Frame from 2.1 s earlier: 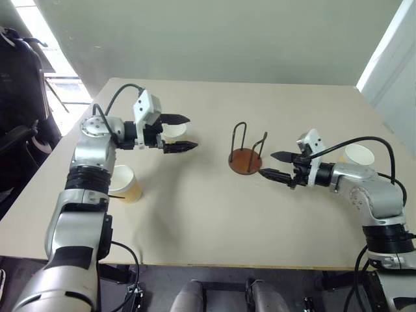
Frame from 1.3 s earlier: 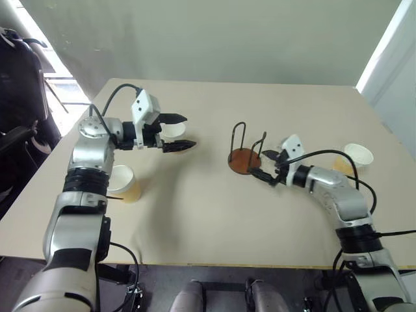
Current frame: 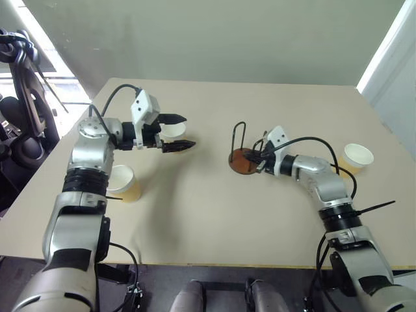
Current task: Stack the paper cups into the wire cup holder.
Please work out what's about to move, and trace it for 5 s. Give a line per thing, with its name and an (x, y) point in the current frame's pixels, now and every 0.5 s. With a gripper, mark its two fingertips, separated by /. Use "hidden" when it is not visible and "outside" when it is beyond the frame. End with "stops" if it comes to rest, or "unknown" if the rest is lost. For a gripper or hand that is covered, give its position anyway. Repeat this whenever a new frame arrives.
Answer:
wire cup holder with wooden base: (246, 151) (241, 155) (231, 160) (233, 163) (235, 166) stops
left gripper: (187, 120)/(196, 143) (187, 120)/(196, 144) (187, 121)/(196, 144) (188, 121)/(196, 145) (188, 122)/(196, 145) (188, 122)/(196, 145) (185, 119)/(193, 143) (171, 106)/(179, 132) (144, 118)/(148, 145) (155, 120)/(158, 147) (166, 123)/(168, 149)
right gripper: (244, 151)/(242, 155) (240, 155)/(239, 159) (231, 159)/(231, 163) (233, 161)/(232, 167) (235, 162)/(233, 170) (249, 161)/(247, 169) (266, 154)/(265, 161) (273, 150)/(272, 158) (277, 146)/(276, 153) (275, 137)/(274, 145) (273, 127)/(272, 136)

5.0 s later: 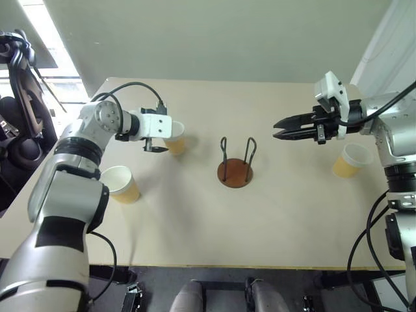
yellow and white paper cup: (174, 136) (174, 136) (174, 136) (173, 136) (170, 136) (170, 135) (179, 123) (204, 105) (230, 111) (236, 124) (237, 134)
left gripper: (166, 123)/(169, 150) (163, 122)/(165, 148) (163, 125)/(163, 150) (163, 128)/(161, 151) (167, 131)/(164, 148) (170, 132)/(166, 144) (180, 119)/(173, 133) (208, 101)/(198, 117) (234, 106)/(221, 123) (239, 118)/(226, 133) (241, 126)/(227, 142)
right gripper: (273, 127)/(272, 136) (273, 127)/(272, 136) (273, 129)/(273, 137) (274, 129)/(273, 138) (275, 131)/(274, 139) (278, 132)/(277, 140) (285, 133)/(285, 142) (294, 136)/(294, 145) (300, 139)/(300, 148) (301, 136)/(301, 145) (301, 132)/(301, 141)

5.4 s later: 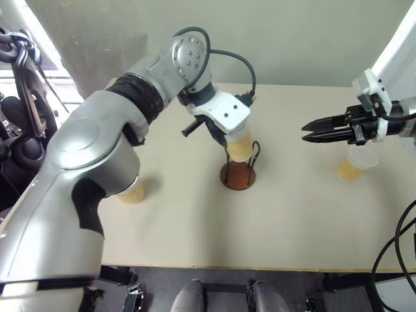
yellow and white paper cup: (238, 142) (240, 162) (239, 163) (239, 163) (239, 163) (239, 163) (238, 163) stops
yellow and white paper cup: (358, 162) (358, 162) (358, 162) (358, 162) (358, 162) (358, 162) (356, 162) (353, 161) (322, 125) (275, 111) (248, 124)
left gripper: (242, 133)/(228, 148) (248, 125)/(222, 150) (269, 88)/(258, 123) (242, 88)/(242, 116) (240, 94)/(239, 121) (240, 95)/(239, 122) (228, 98)/(228, 124) (214, 102)/(214, 127) (195, 129)/(196, 153) (202, 136)/(201, 159) (198, 138)/(197, 162)
right gripper: (302, 129)/(302, 138) (301, 130)/(301, 139) (317, 123)/(315, 131) (353, 142)/(351, 151) (356, 153)/(356, 161) (363, 153)/(361, 170) (359, 154)/(358, 170) (352, 155)/(352, 170) (325, 122)/(326, 139) (278, 109)/(280, 127) (253, 122)/(256, 138)

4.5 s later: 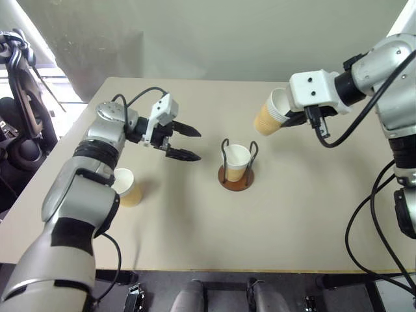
yellow and white paper cup: (275, 111) (248, 124) (240, 130) (241, 136) (237, 147) (234, 158) (232, 158) stops
left gripper: (202, 136)/(201, 159) (198, 138)/(197, 162) (197, 139)/(196, 163) (197, 139)/(196, 163) (196, 139)/(195, 163) (189, 142)/(186, 166) (154, 155)/(140, 182) (118, 169)/(95, 198) (114, 177)/(89, 208) (112, 181)/(88, 215) (120, 186)/(107, 203)
right gripper: (278, 109)/(280, 127) (253, 122)/(256, 138) (245, 127)/(249, 143) (246, 133)/(251, 148) (243, 142)/(249, 157) (242, 143)/(251, 161) (258, 122)/(262, 142) (274, 102)/(274, 123) (275, 104)/(274, 124) (274, 105)/(274, 125) (274, 124)/(278, 143)

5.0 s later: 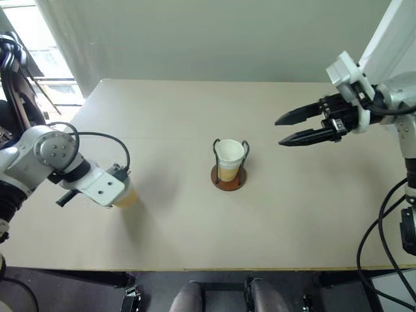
yellow and white paper cup: (117, 188) (136, 174) (172, 129) (202, 109) (236, 106) (237, 122) (244, 127) (242, 133) (239, 139) (239, 151) (237, 155)
left gripper: (120, 186)/(107, 203) (139, 170)/(128, 187) (174, 123)/(164, 141) (208, 105)/(196, 123) (240, 104)/(228, 121) (242, 120)/(229, 136) (248, 125)/(235, 141) (246, 129)/(232, 145) (242, 133)/(228, 149) (264, 125)/(243, 152) (247, 97)/(245, 123)
right gripper: (274, 124)/(278, 143) (272, 133)/(277, 154) (280, 138)/(285, 157) (287, 137)/(291, 155) (295, 138)/(298, 157) (296, 138)/(299, 157) (296, 138)/(300, 157) (297, 139)/(300, 157) (298, 140)/(301, 158) (299, 140)/(302, 158) (301, 128)/(297, 141)

